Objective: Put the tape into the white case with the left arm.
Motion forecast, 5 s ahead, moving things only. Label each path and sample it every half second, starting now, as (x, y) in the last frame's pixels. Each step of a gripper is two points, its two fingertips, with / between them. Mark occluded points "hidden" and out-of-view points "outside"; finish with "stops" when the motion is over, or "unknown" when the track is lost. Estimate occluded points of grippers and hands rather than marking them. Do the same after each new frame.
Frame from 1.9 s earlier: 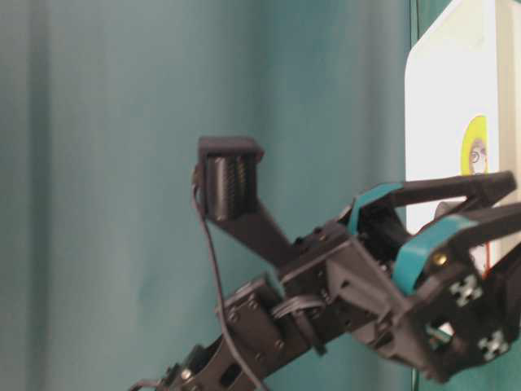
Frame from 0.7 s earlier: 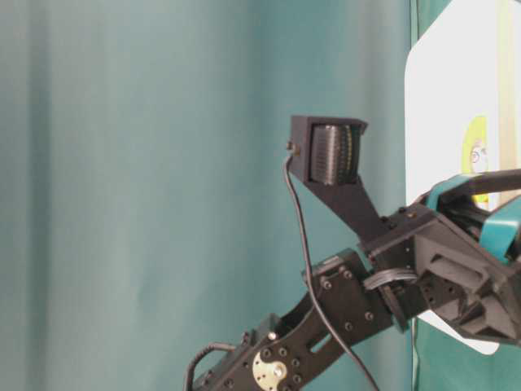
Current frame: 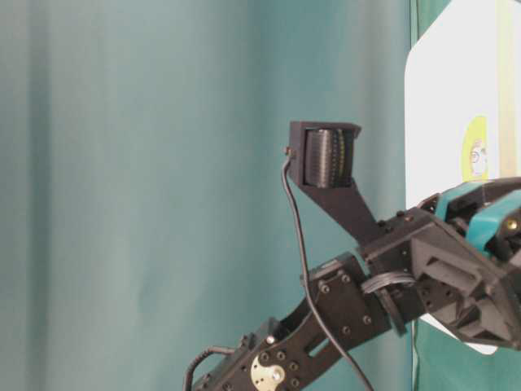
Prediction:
blue tape roll: hidden (480, 222) (453, 209) (409, 188) (405, 170) (442, 157) (453, 151) stops
robot's left gripper: outside outside (433, 224)/(447, 232) (406, 187)/(418, 189) (411, 156)/(422, 155) (400, 159)/(437, 153) (381, 194)/(419, 194) (359, 264)/(392, 274) (341, 329)/(376, 363) (348, 385)/outside (351, 389)/outside

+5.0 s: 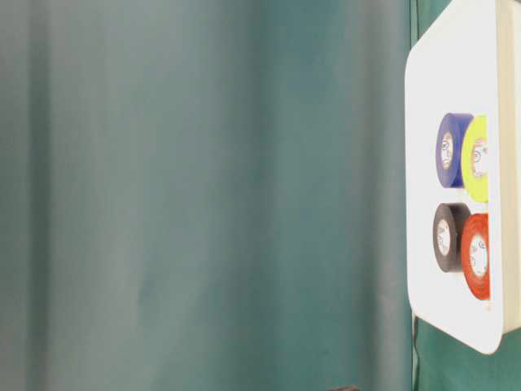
robot's left gripper: (350, 388)/outside outside outside (432, 357)/outside (489, 240)/outside outside outside outside outside outside (507, 214)/outside

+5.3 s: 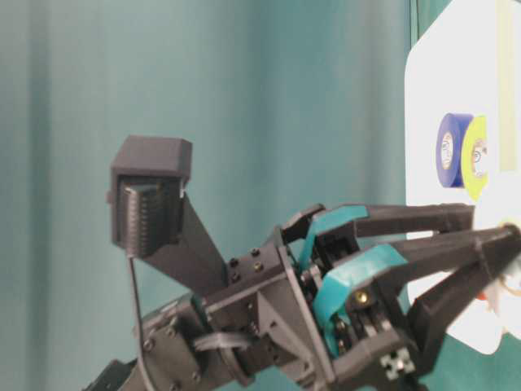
white tape roll: (516, 256) (464, 188) (445, 104) (445, 64) (461, 69) (477, 76) stops
robot's left gripper: (484, 208)/(506, 223) (420, 162)/(434, 167) (407, 81)/(421, 81) (403, 53)/(416, 51) (394, 58)/(442, 52) (389, 90)/(439, 96) (379, 196)/(427, 226) (391, 316)/(438, 374) outside outside outside

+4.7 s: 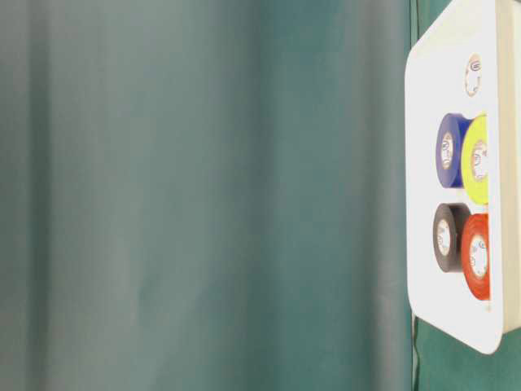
green tape roll: hidden hidden hidden hidden hidden hidden hidden hidden hidden (448, 345) (420, 239)
robot's left gripper: outside outside outside outside outside outside outside outside outside (411, 331)/(423, 344) (388, 229)/(397, 231)

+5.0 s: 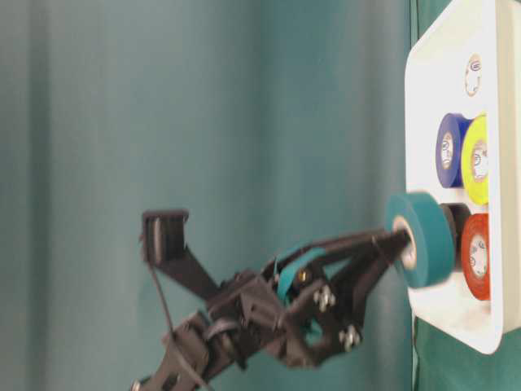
green tape roll: (420, 239) (407, 176) (388, 127) (411, 121) (433, 116) (455, 110) stops
robot's left gripper: (388, 230)/(397, 232) (377, 172)/(385, 171) (361, 127)/(369, 124) (354, 123)/(365, 115) (355, 136)/(383, 111) (357, 181)/(386, 165) (355, 247)/(380, 242) (357, 308)/(376, 319) (344, 378)/outside outside outside

